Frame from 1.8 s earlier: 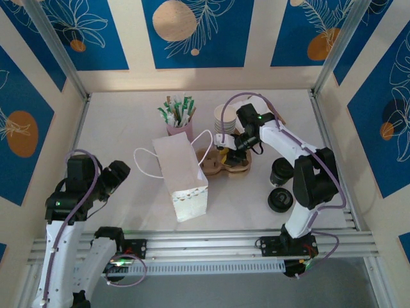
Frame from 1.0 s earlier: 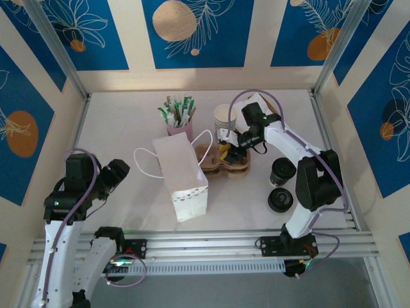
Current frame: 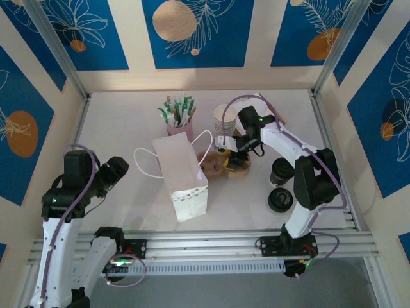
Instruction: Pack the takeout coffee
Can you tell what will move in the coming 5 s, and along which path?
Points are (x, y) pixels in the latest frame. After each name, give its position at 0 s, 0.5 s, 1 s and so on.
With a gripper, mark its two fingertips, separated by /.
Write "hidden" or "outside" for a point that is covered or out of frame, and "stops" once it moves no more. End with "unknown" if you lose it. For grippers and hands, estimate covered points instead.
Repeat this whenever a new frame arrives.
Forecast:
brown pulp cup carrier: (223, 164) (223, 164) (223, 165) (222, 165) (222, 163) (222, 160) (225, 165) (229, 176) (229, 185) (226, 194) (224, 202)
robot's right gripper: (225, 166)/(223, 155) (226, 168)/(224, 158) (225, 167)/(223, 158) (223, 168)/(222, 160) (222, 165)/(221, 158) (221, 161)/(221, 154) (224, 165)/(225, 157) (229, 182)/(232, 175) (229, 194)/(233, 188) (222, 199)/(227, 193) (220, 204)/(226, 198)

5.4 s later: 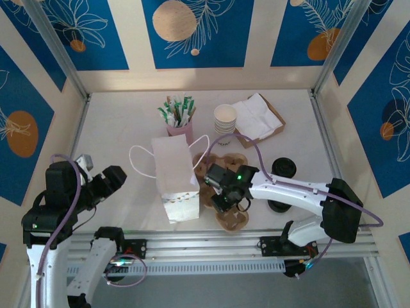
brown pulp cup carrier: (224, 207) (224, 211) (224, 211) (224, 211) (224, 211) (224, 211) (224, 211) (226, 212) (228, 212) (247, 201) (245, 156)
robot's left gripper: (108, 184)/(123, 172) (107, 188)/(122, 176) (101, 192)/(118, 180) (99, 195)/(117, 183) (106, 202)/(124, 191) (106, 205)/(124, 193) (107, 206)/(125, 194) (108, 207)/(126, 195) (112, 204)/(127, 191) (134, 204)/(141, 191) (151, 202)/(157, 193)
robot's right gripper: (219, 206)/(226, 201) (214, 208)/(232, 196) (243, 173)/(266, 177) (233, 205)/(249, 201) (221, 214)/(233, 207) (218, 214)/(228, 207) (218, 213)/(227, 207) (219, 213)/(227, 207) (223, 213)/(229, 209) (243, 200)/(250, 200) (242, 157)/(249, 158)

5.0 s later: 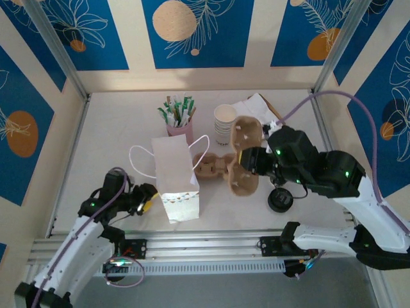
white paper bag: (176, 178) (184, 177) (185, 177) (185, 177) (185, 177) (185, 177) (185, 177) (186, 179) (188, 182) stops
brown pulp cup carrier: (245, 156) (207, 126) (183, 132) (170, 140) (174, 150) (176, 158) (180, 165) (181, 169) (186, 177) stops
robot's left gripper: (152, 203)/(158, 193) (163, 203)/(171, 193) (155, 205)/(165, 195) (107, 186)/(125, 178) (117, 174)/(132, 166) (136, 174)/(146, 168) (140, 175)/(146, 172) (140, 176)/(146, 172) (140, 178)/(146, 174) stops
robot's right gripper: (242, 157)/(249, 157) (203, 127)/(210, 127) (174, 134)/(181, 131) (168, 140)/(175, 137) (173, 152)/(179, 149) (175, 158)/(182, 155) (180, 165)/(187, 162) (183, 170)/(189, 167) (184, 176)/(190, 173) (183, 177)/(189, 174) (183, 180)/(188, 177)

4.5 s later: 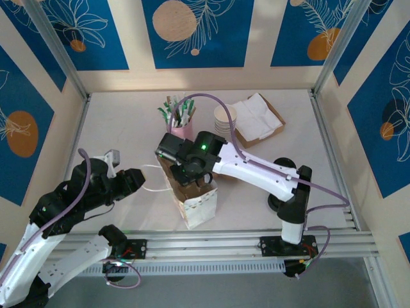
white paper bag: (187, 182) (188, 183) (186, 184) (184, 183) (183, 182) (181, 180) stops
brown pulp cup carrier: (185, 178) (187, 180) (185, 182) (183, 181) (182, 182) (181, 183) stops
robot's left gripper: (140, 178)/(146, 175) (140, 179)/(146, 176) (140, 179)/(146, 176) (140, 179)/(146, 176) (140, 180)/(146, 176) (138, 181)/(144, 177) (137, 182)/(142, 179) (136, 184)/(142, 180) (136, 184)/(141, 181) (130, 181)/(144, 174) (125, 179)/(141, 171)
robot's right gripper: (183, 177)/(189, 174) (183, 180)/(188, 177) (183, 185)/(188, 182) (182, 187)/(187, 184) (182, 189)/(187, 186) (180, 191)/(186, 187) (177, 192)/(187, 185) (167, 177)/(180, 169) (171, 149)/(190, 141) (246, 128)/(270, 132) (276, 157)/(297, 169)

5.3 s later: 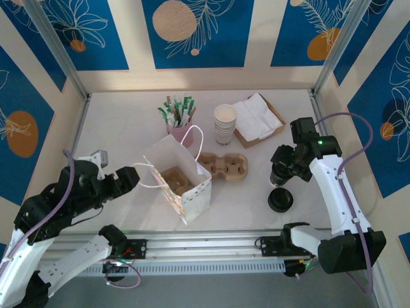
black lidded coffee cup: (282, 172) (282, 172) (282, 172) (282, 172) (281, 172) (281, 171) (280, 167) (264, 152) (239, 142) (205, 143) (172, 144)
robot's left gripper: (122, 181)/(138, 173) (117, 184)/(134, 176) (115, 185)/(133, 177) (116, 185)/(133, 176) (116, 184)/(133, 176) (116, 184)/(133, 176) (117, 183)/(134, 175) (120, 177)/(137, 170) (111, 162)/(132, 156) (103, 156)/(130, 147) (122, 158)/(137, 144)
robot's right gripper: (278, 162)/(299, 173) (276, 159)/(297, 167) (275, 162)/(296, 170) (276, 165)/(294, 172) (275, 166)/(293, 173) (276, 167)/(292, 173) (276, 165)/(291, 171) (266, 148)/(282, 152) (242, 144)/(258, 142) (209, 144)/(225, 137) (174, 153)/(190, 144)

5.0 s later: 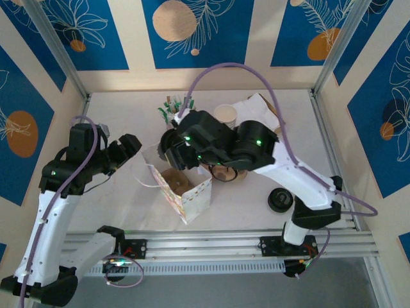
black lidded coffee cup: (172, 144) (176, 157) (172, 160) (173, 166) (174, 171) (173, 171) (172, 165) (171, 161) (170, 162) (170, 165) (171, 167)
robot's left gripper: (122, 158)/(138, 144) (128, 166)/(142, 153) (128, 172)/(142, 159) (130, 178)/(142, 165) (133, 180)/(146, 167) (135, 174)/(148, 161) (132, 167)/(146, 156) (130, 166)/(142, 157) (132, 169)/(141, 162) (133, 170)/(142, 163) (132, 165)/(142, 157)
robot's right gripper: (173, 153)/(190, 144) (174, 162)/(189, 153) (170, 165)/(185, 156) (170, 169)/(184, 160) (173, 179)/(187, 170) (174, 182)/(188, 174) (170, 168)/(185, 162) (167, 159)/(182, 154) (167, 164)/(181, 159) (166, 166)/(180, 161) (166, 170)/(179, 165)

